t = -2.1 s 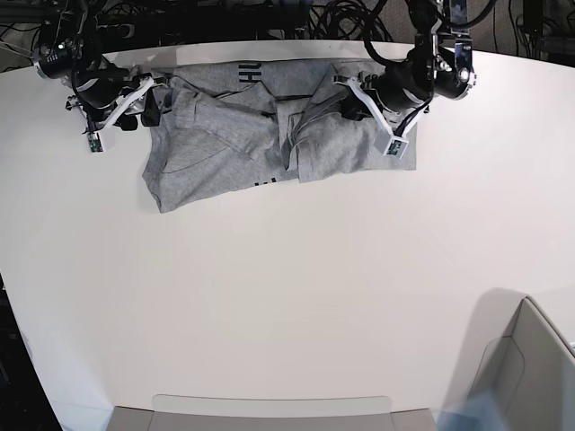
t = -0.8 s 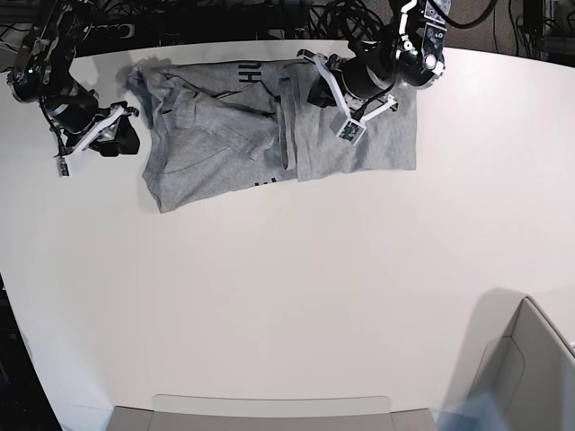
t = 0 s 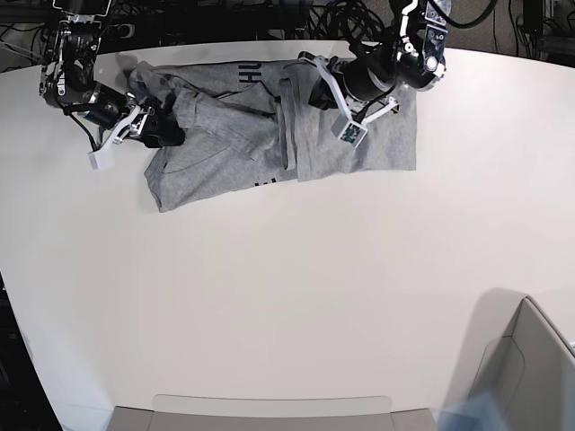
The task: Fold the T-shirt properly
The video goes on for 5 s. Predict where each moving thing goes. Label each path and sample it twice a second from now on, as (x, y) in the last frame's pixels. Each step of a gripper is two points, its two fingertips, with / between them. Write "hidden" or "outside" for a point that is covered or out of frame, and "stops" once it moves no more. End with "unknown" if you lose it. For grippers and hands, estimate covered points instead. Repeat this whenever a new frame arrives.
grey T-shirt with black lettering: (271, 126) (272, 125) (225, 153) (250, 157) (276, 159) (281, 156) (286, 152) (288, 153) (286, 156) (284, 178) (285, 202)
robot's left gripper: (309, 94)/(307, 92) (309, 93)/(308, 92) (324, 100)/(322, 98) (380, 99)/(378, 98) (382, 95)/(380, 94) (381, 88)/(379, 88) (405, 92)/(404, 92) (325, 93)/(324, 93) (268, 83)/(268, 82) (302, 116)/(302, 116) (331, 202)/(330, 202)
robot's right gripper: (174, 143)/(160, 142) (191, 152)/(186, 151) (128, 189)/(125, 188) (208, 196)/(204, 196) (281, 190)/(278, 192) (313, 163)/(289, 180) (353, 173)/(327, 194) (220, 212)/(218, 213) (223, 189)/(221, 190) (209, 152)/(208, 153) (230, 152)/(228, 153)

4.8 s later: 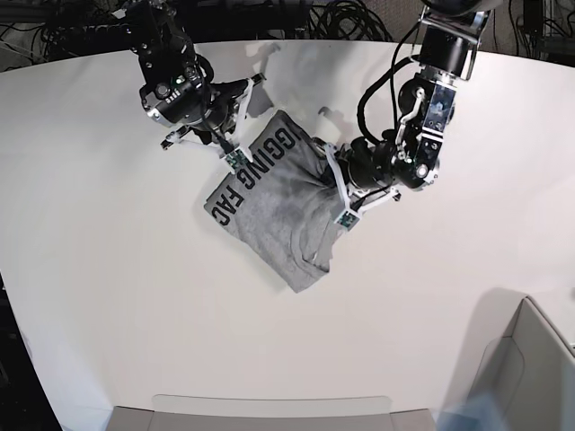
grey T-shirt with black lettering: (282, 198) (290, 207) (295, 209) (307, 210) (310, 210) (324, 214) (443, 229) (459, 221) stops
robot's left gripper: (326, 170)/(325, 169) (324, 205)/(324, 205) (297, 144)/(296, 144) (369, 187)/(369, 187) (278, 192)/(277, 192) (324, 177)/(324, 176) (432, 183)/(432, 182) (458, 224)/(457, 223) (490, 192)/(489, 192) (501, 106)/(501, 106) (493, 16)/(492, 16)
robot's right gripper: (229, 129)/(227, 130) (170, 220)/(168, 221) (204, 205)/(203, 205) (224, 185)/(222, 186) (130, 176)/(129, 176) (132, 170)/(130, 170) (133, 169)/(131, 169) (137, 189)/(136, 189) (134, 190)/(132, 190) (153, 80)/(151, 81) (158, 9)/(156, 10)

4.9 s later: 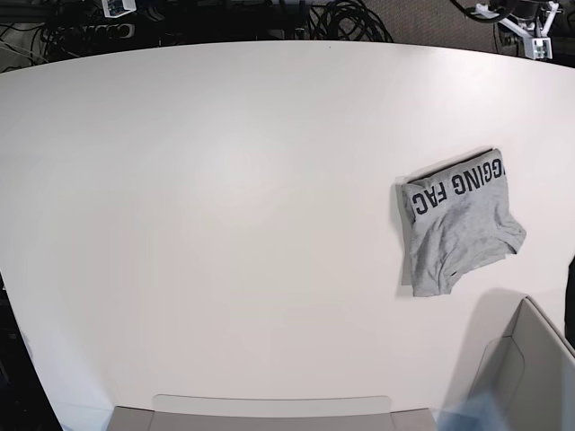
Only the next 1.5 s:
robot's left gripper: (496, 33)/(496, 33) outside outside outside
robot's right gripper: (153, 22)/(151, 23) outside outside (143, 6)/(142, 6)

